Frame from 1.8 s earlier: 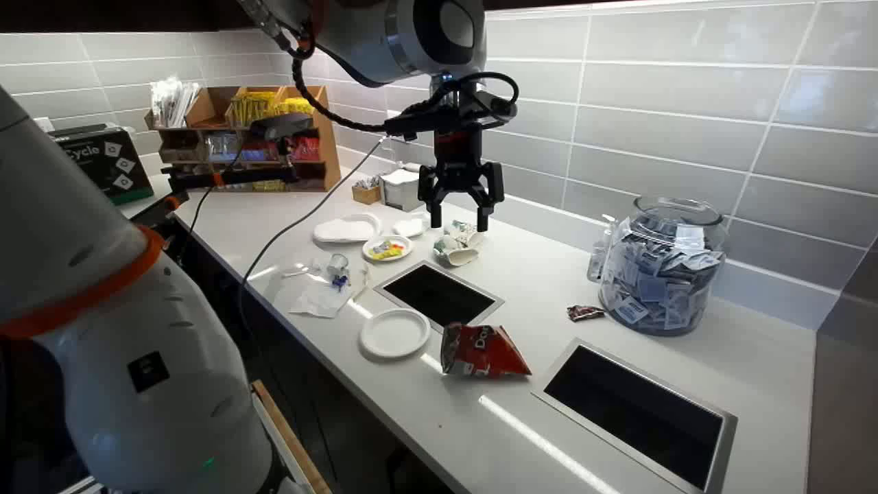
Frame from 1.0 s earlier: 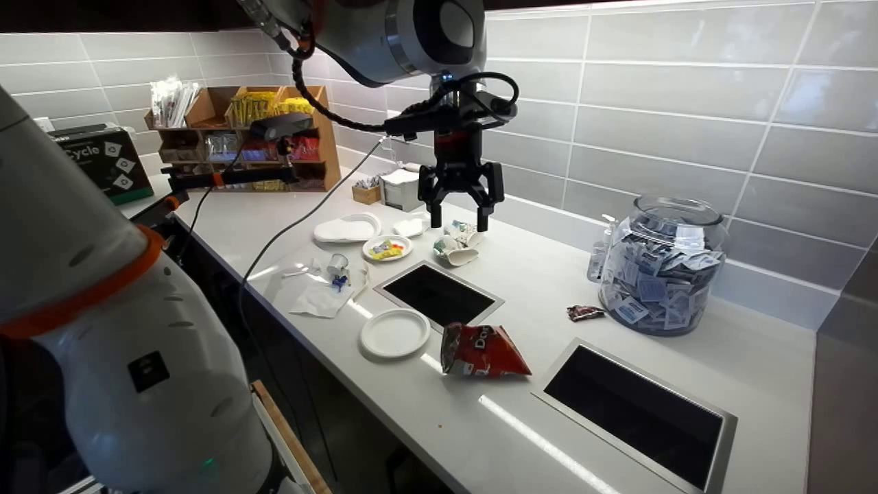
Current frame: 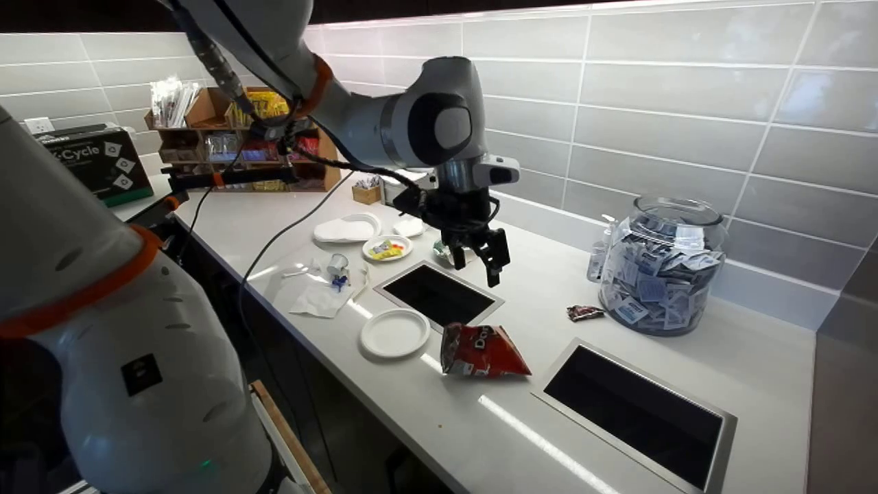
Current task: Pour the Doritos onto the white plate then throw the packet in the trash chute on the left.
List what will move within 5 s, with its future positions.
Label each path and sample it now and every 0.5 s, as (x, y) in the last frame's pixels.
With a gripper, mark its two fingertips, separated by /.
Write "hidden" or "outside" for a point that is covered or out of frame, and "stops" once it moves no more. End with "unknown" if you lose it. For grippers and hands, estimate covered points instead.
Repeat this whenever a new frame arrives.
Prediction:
red Doritos packet: (481, 351) (481, 351) (481, 351) (481, 351) (481, 351) (481, 350) (481, 341) (470, 325) (454, 309) (439, 292) (424, 285)
gripper: (494, 284)/(462, 269) (496, 299)/(465, 281) (500, 319)/(472, 298) (504, 329)/(478, 306) (506, 338)/(483, 315) (503, 341)/(494, 331) (498, 333)/(498, 333) (487, 306)/(487, 306) (457, 279)/(456, 279) (451, 277)/(451, 277) (428, 265)/(428, 265)

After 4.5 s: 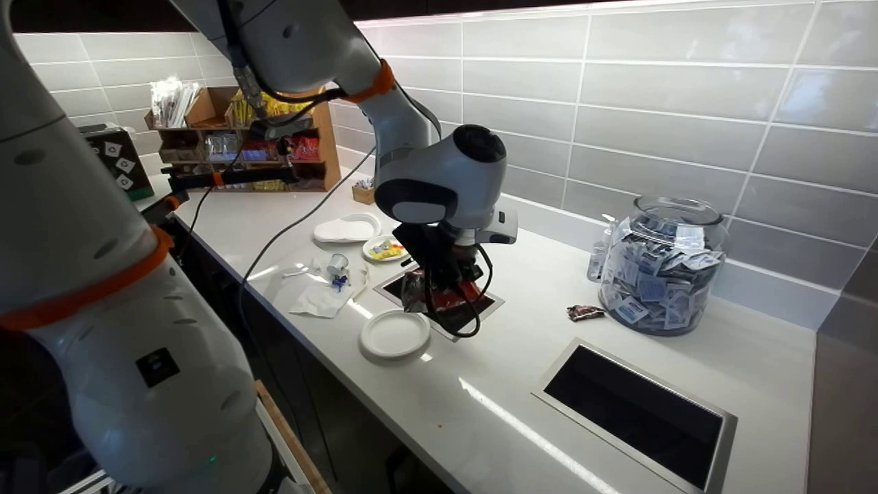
red Doritos packet: (438, 291) (423, 285) (408, 278) (396, 272) (394, 269) (391, 266) (390, 257) (384, 257) (384, 262) (383, 260) (383, 255)
gripper: (451, 277)/(451, 277) (426, 265)/(426, 264) (415, 256)/(414, 255) (404, 253)/(404, 252) (406, 257)/(406, 256) (397, 249)/(396, 248) (391, 242)/(391, 242) (383, 244)/(382, 244) (384, 251)/(384, 251) (384, 250)/(383, 250) (378, 241)/(378, 241)

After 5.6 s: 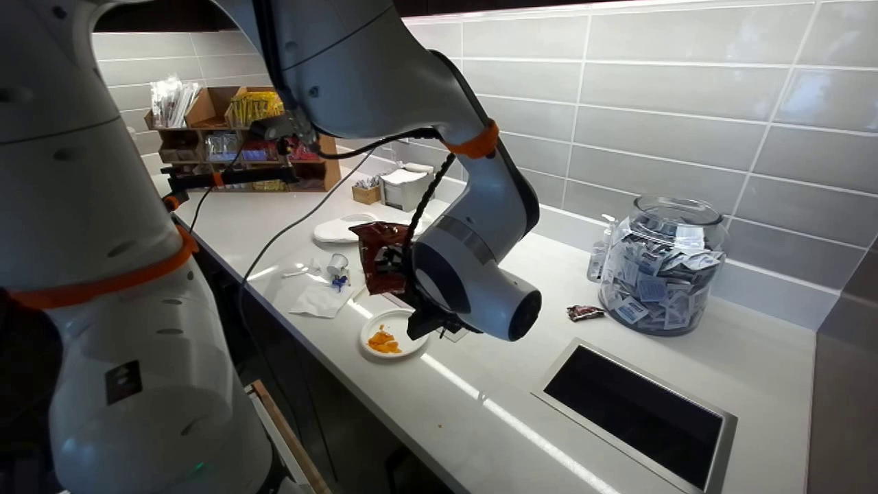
red Doritos packet: (383, 257) (390, 269) (387, 266) (384, 264) (384, 263) (393, 271) (401, 275) (408, 277) (415, 276) (425, 273) (433, 270)
gripper: (380, 248)/(380, 248) (388, 261)/(387, 261) (379, 253)/(378, 253) (379, 254)/(378, 255) (379, 255)/(378, 255) (394, 260)/(394, 260) (401, 257)/(401, 257) (407, 256)/(407, 256) (412, 257)/(412, 257) (421, 255)/(421, 255) (430, 254)/(430, 254)

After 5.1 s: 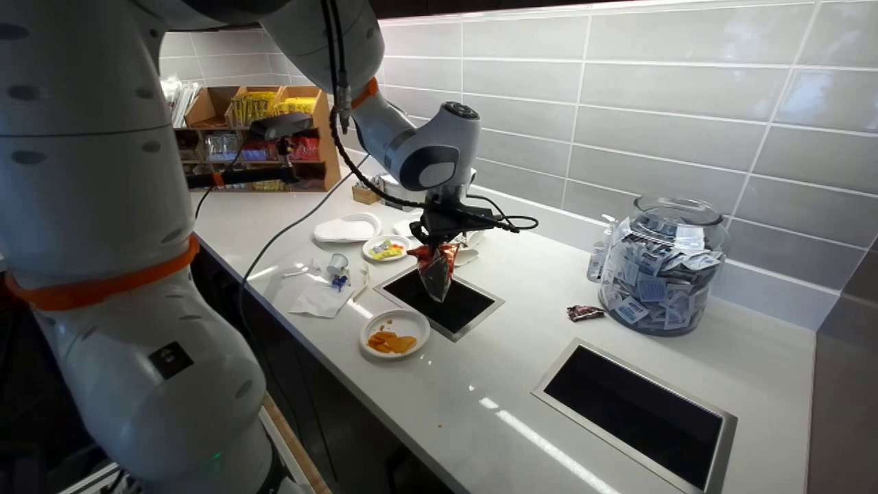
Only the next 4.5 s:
gripper: (432, 254)/(432, 254) (436, 253)/(436, 253) (437, 253)/(437, 253) (443, 252)/(432, 255) (452, 247)/(424, 253) (454, 245)/(422, 251) (460, 230)/(425, 232) (464, 234)/(427, 234) (444, 235)/(406, 233) (437, 232)/(400, 226)

